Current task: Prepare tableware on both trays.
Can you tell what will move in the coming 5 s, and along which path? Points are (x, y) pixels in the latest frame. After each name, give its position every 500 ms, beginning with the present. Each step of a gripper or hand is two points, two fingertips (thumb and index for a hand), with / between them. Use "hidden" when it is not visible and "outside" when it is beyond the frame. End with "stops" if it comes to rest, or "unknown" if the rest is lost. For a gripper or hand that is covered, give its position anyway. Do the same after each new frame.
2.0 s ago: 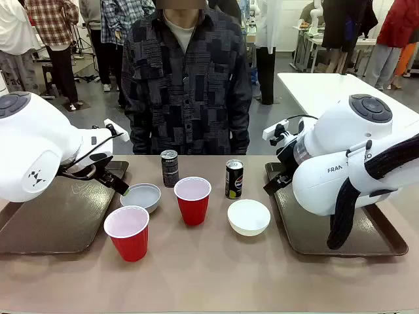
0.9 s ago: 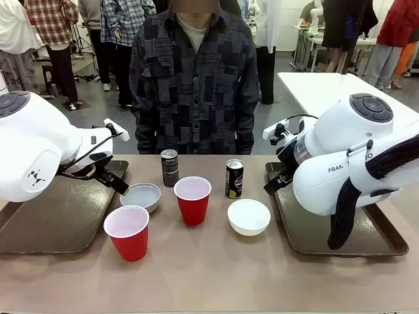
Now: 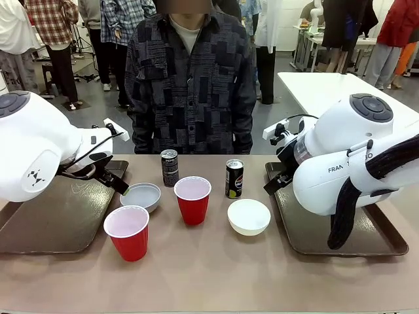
black and lime Pepsi can: (234, 179) (234, 179) (234, 179) (234, 179) (234, 179) (234, 179) (234, 179) (234, 179) (234, 179) (232, 175) (227, 166)
hand on the right: outside outside outside outside outside outside outside outside (222, 147)/(233, 153) (222, 160)/(242, 169) (217, 164)/(227, 170)
robot's left gripper: (125, 192)/(104, 179) (105, 188)/(84, 171) (68, 207)/(50, 189) (76, 200)/(58, 185) (32, 181)/(31, 187) outside outside outside outside outside outside
robot's right gripper: (290, 176)/(268, 191) (298, 173)/(272, 187) (325, 189)/(294, 203) (324, 186)/(294, 199) (361, 187)/(347, 177) (389, 191)/(384, 170) (408, 185)/(404, 161) (401, 185)/(395, 162) stops

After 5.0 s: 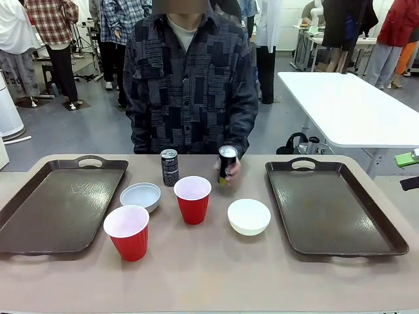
black and lime Pepsi can: (227, 166) (212, 107) (228, 109) (244, 111) (273, 135) (303, 159) stops
light grey bowl: (140, 198) (140, 198) (140, 198) (140, 198) (140, 198) (140, 198) (141, 197) (143, 194) (144, 186) (137, 161) (110, 152)
hand on the left: outside outside outside outside outside outside outside outside outside (144, 143)/(136, 150) (149, 173)/(139, 184)
hand on the right: (217, 164)/(227, 170) (199, 115)/(207, 115) (215, 111)/(222, 112) (230, 107)/(238, 109) (262, 132)/(277, 133) (293, 157)/(316, 158) (263, 154)/(281, 152) outside outside outside outside
robot's left gripper: outside (79, 172)/(56, 168) (124, 187)/(95, 181) (126, 184)/(98, 179) (129, 190)/(101, 185) (137, 194)/(118, 191) (136, 194)/(121, 192) (129, 193)/(127, 193) (128, 188)/(127, 188) (121, 159)/(120, 159) (98, 152)/(96, 152)

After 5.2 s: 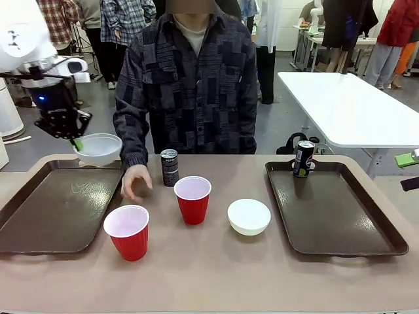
red plastic cup: (128, 232) (127, 221) (125, 209) (107, 193) (88, 191) (84, 195) stops
light grey bowl: (98, 150) (84, 149) (71, 148) (60, 156) (21, 146) (0, 141) (6, 154) (17, 166) (26, 177) (31, 184) (33, 194)
hand on the left: (152, 188)/(140, 201) (148, 193)/(126, 206) (144, 198)/(112, 211) (127, 191)/(89, 201) (109, 190)/(71, 198) (105, 190)/(72, 192) outside outside outside outside outside
robot's left gripper: (80, 150)/(79, 150) (51, 149)/(49, 149) (47, 148)/(46, 149) (43, 156)/(41, 157) (3, 146)/(2, 146) outside outside outside (10, 180)/(8, 181) (9, 186)/(8, 186) (14, 198)/(13, 199)

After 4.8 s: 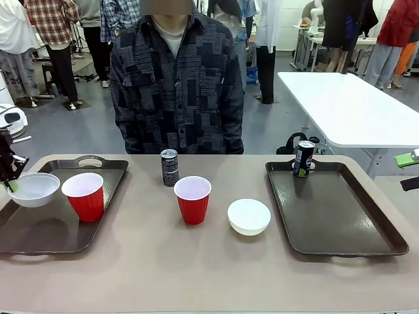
red plastic cup: (192, 200) (192, 200) (192, 200) (192, 200) (192, 200) (192, 200) (190, 200) (188, 174) (182, 110) (190, 56) (204, 105)
light grey bowl: (33, 190) (33, 200) (31, 205) stops
hand on the right: outside outside (236, 153)/(243, 159) (227, 149)/(233, 155) (212, 159)/(219, 168) (192, 190)/(209, 209) (183, 191)/(202, 208) (179, 173)/(194, 186) (173, 127)/(180, 133) (208, 52)/(172, 61) (208, 97)/(204, 105)
robot's left gripper: (13, 192)/(12, 192) (23, 203)/(5, 204) (26, 200)/(4, 200) (25, 176)/outside (35, 159)/outside (32, 160)/outside (33, 158)/(1, 166) (3, 129)/outside outside outside (0, 134)/outside
robot's right gripper: (403, 185)/(397, 162) (403, 185)/(397, 162) (403, 185)/(397, 162) (403, 185)/(397, 162) (403, 185)/(397, 162) (403, 185)/(397, 162) (403, 185)/(397, 162) (372, 168)/(350, 148) (331, 173)/(297, 158) (323, 174)/(289, 160) (323, 173)/(289, 158)

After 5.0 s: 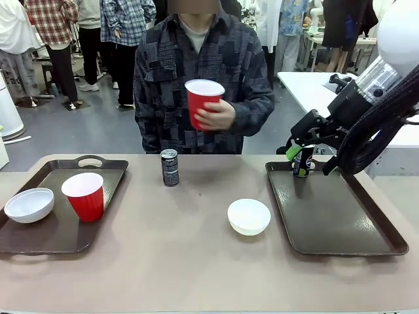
red plastic cup: (204, 105) (264, 151) (297, 174) (300, 177) stops
white bowl: (249, 217) (249, 217) (249, 217) (249, 217) (249, 217) (249, 217) (249, 217) (247, 217) (244, 217) (239, 215) (268, 195)
hand on the left: outside outside outside outside outside outside outside outside outside (158, 154)/(151, 159) (167, 139)/(160, 146)
hand on the right: (208, 97)/(204, 105) (260, 143)/(271, 151) (281, 162)/(297, 169) (274, 168)/(294, 157) outside outside outside outside outside outside outside
robot's right gripper: (323, 173)/(289, 158) (289, 186)/(254, 178) (310, 197)/(271, 196) (320, 207)/(280, 206) (303, 201)/(267, 199) (288, 201)/(257, 199) (280, 209)/(251, 209) (269, 216)/(256, 217) (264, 216)/(260, 216) (259, 213)/(258, 213) (289, 195)/(288, 195)

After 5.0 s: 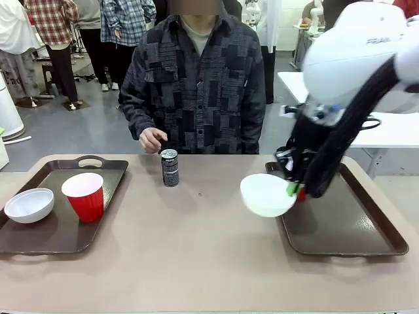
black soda can with white print: (170, 168) (170, 168) (170, 167) (174, 124) (180, 74) (156, 93) (107, 138) (78, 165) stops
white bowl: (268, 195) (313, 195) (339, 196) (334, 205) (329, 210) (328, 216) stops
hand on the left: (167, 139)/(160, 146) (176, 154)/(167, 160) (183, 164)/(172, 171) (187, 121)/(176, 132) (197, 77)/(192, 82) (171, 96)/(164, 98) (117, 140)/(101, 138) (84, 166)/(64, 162) outside outside outside
robot's right gripper: (289, 195)/(288, 195) (358, 195)/(357, 195) (362, 195)/(361, 195) (354, 207)/(353, 207) (347, 208)/(346, 208) (357, 210)/(339, 210) (376, 201)/(347, 200) (401, 202)/(360, 202) (406, 203)/(363, 202) stops

